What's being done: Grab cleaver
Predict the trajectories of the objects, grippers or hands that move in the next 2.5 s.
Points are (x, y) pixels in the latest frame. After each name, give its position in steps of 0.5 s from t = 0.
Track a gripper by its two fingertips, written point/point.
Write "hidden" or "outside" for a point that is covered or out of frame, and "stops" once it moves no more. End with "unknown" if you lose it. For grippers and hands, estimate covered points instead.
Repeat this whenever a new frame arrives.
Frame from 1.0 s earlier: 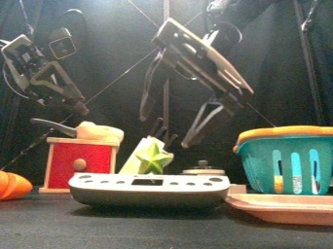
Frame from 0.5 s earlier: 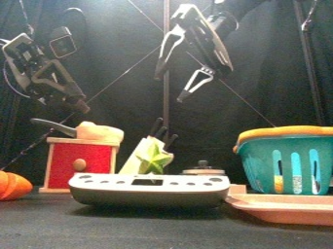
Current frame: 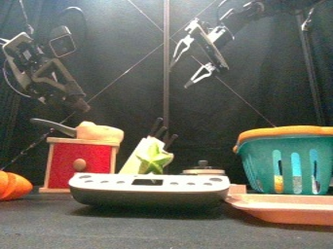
left gripper: (89, 109)/(86, 111) (94, 104)/(91, 107) (90, 110)/(87, 112) (89, 114)/(86, 116) stops
right gripper: (170, 70)/(185, 87) (157, 80)/(171, 92) (152, 105)/(165, 114) (153, 119)/(166, 126) (154, 124)/(164, 130) (155, 127)/(160, 130)

